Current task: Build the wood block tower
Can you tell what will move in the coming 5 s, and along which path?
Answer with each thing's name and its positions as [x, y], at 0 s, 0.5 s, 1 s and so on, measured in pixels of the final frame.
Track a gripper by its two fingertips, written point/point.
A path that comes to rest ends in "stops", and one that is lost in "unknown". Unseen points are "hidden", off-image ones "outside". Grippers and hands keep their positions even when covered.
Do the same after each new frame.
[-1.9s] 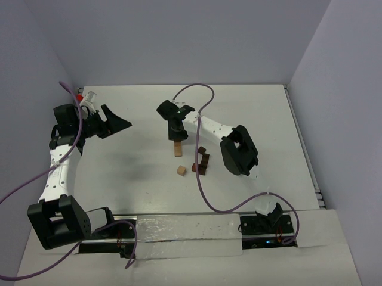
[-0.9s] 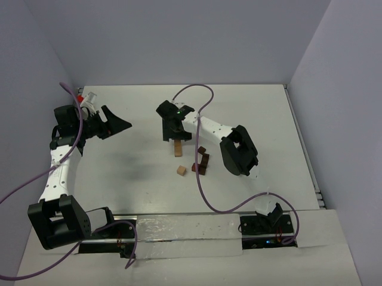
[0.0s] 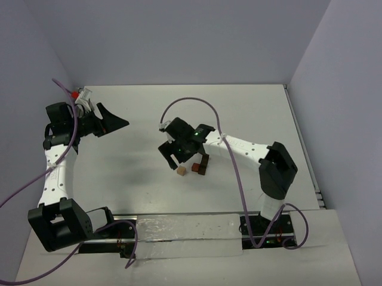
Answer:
light wood cube: [181, 170] [181, 170] hidden hidden [181, 162] [182, 154] [181, 150] [179, 149] stops
robot's right gripper: [171, 167]/[185, 156] [173, 176]/[184, 165] [176, 175]/[183, 165] [177, 172]/[181, 168] [177, 160]/[183, 157] [177, 149]/[183, 148] stops

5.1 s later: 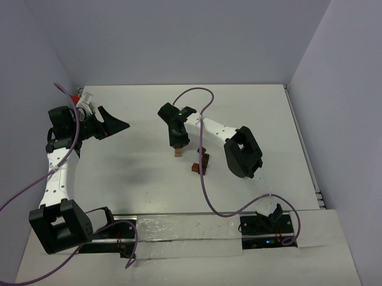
long dark brown block: [205, 160] [205, 160] [205, 160] [205, 160] [205, 160] [205, 160] [205, 160] [205, 160] [205, 160] [205, 157] [205, 151]
robot's right gripper: [176, 147]/[182, 146] [175, 146]/[181, 146] [175, 146]/[181, 146] [174, 147]/[182, 147] [170, 149]/[185, 147] [171, 140]/[190, 134] [201, 159]/[209, 149] [205, 164]/[207, 160] [204, 167]/[207, 162] [203, 166]/[205, 161] [204, 163]/[204, 163]

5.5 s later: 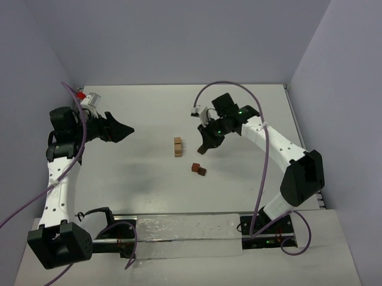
long dark brown block: [205, 146] [197, 134] [193, 129] [194, 128] [191, 129] [186, 132] [181, 134] [172, 133] [162, 134] [155, 140] [158, 142]
robot's left gripper: [122, 125]/[134, 129] [153, 132]/[163, 142] [174, 137]/[184, 152] [181, 129]/[191, 146] [185, 122]/[195, 141] [190, 127]/[194, 135] [179, 135]/[184, 140] [170, 127]/[176, 127] [157, 136]/[163, 135] [153, 143]/[159, 142] [155, 142]/[161, 142]
robot's right gripper: [204, 148]/[205, 147] [196, 134]/[196, 134] [197, 125]/[197, 125] [198, 125]/[198, 125] [196, 127]/[196, 127] [195, 128]/[195, 128] [203, 117]/[198, 123] [212, 102]/[226, 102] [216, 114]/[232, 112] [216, 115]/[232, 114] [216, 118]/[232, 117]

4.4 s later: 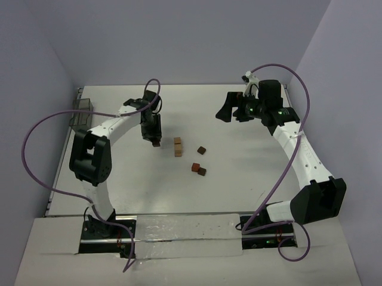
long dark brown block: [155, 140] [156, 142] [175, 134] [177, 138] [176, 140] [176, 141] stops
robot's left gripper: [153, 141]/[159, 141] [154, 143]/[160, 143] [173, 135]/[179, 135] [174, 140]/[180, 139] [174, 142]/[180, 141] [173, 143]/[179, 142] [173, 143]/[179, 143] [173, 143]/[179, 143] [172, 144]/[180, 144] [169, 142]/[184, 142] [163, 119]/[171, 118]
robot's right gripper: [216, 115]/[232, 114] [216, 118]/[232, 117] [216, 118]/[231, 117] [216, 118]/[231, 117] [216, 118]/[231, 117] [216, 118]/[231, 117] [216, 118]/[231, 117] [216, 118]/[231, 117] [216, 119]/[231, 117] [216, 119]/[231, 117] [213, 123]/[229, 120]

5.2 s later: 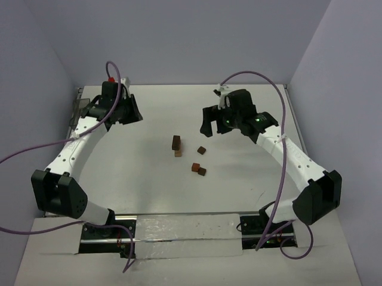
robot's left gripper: [137, 119]/[142, 118] [108, 138]/[121, 131] [100, 137]/[112, 128] [101, 138]/[114, 127] [101, 138]/[114, 127] [102, 139]/[115, 127] stops
robot's right gripper: [201, 130]/[218, 124] [166, 135]/[186, 131] [167, 147]/[186, 144] [166, 151]/[184, 148] [169, 150]/[186, 148] [171, 150]/[185, 148] [173, 150]/[184, 149] stops

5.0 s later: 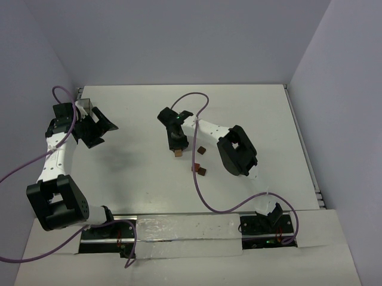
dark brown cube: [202, 150] [202, 150] [202, 150] [202, 150] [202, 150] [202, 150] [202, 150] [202, 150] [204, 151] [212, 156] [216, 167]
robot's left gripper: [104, 139]/[117, 128] [104, 139]/[117, 128] [104, 140]/[117, 128] [105, 140]/[117, 128] [104, 139]/[117, 127] [104, 132]/[117, 123] [103, 122]/[118, 119] stops
robot's right gripper: [175, 151]/[181, 150] [173, 152]/[184, 150] [172, 151]/[186, 149] [170, 149]/[185, 146] [167, 142]/[185, 139] [177, 129]/[197, 121] [207, 143]/[219, 134] [201, 152]/[208, 145] [198, 150]/[205, 145] [208, 157]/[212, 153] [213, 163]/[218, 161]

